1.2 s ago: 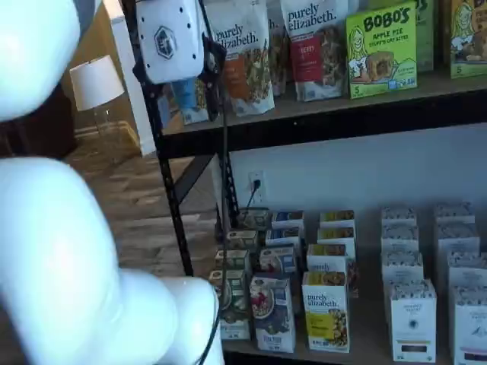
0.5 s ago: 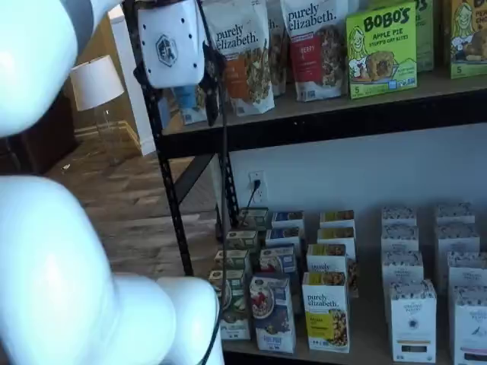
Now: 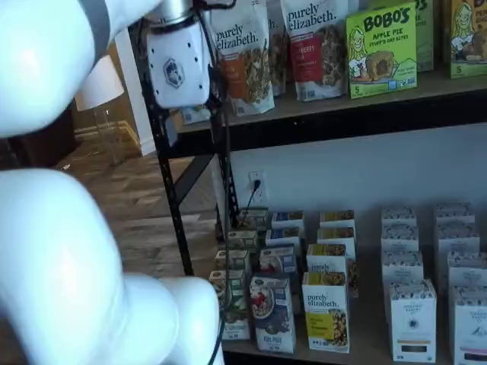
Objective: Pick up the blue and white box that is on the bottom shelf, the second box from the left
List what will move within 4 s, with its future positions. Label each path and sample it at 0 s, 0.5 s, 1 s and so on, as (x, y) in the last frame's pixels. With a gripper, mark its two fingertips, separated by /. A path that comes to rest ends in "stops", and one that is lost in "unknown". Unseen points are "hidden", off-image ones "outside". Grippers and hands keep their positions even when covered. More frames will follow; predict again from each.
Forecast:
gripper: (174, 139)/(215, 136) (184, 161)/(223, 159) (196, 187)/(233, 184) (205, 214)/(241, 212) (210, 242)/(244, 242) (213, 265)/(246, 265) (219, 282)/(251, 282) (224, 297)/(255, 297) (223, 298)/(253, 298)

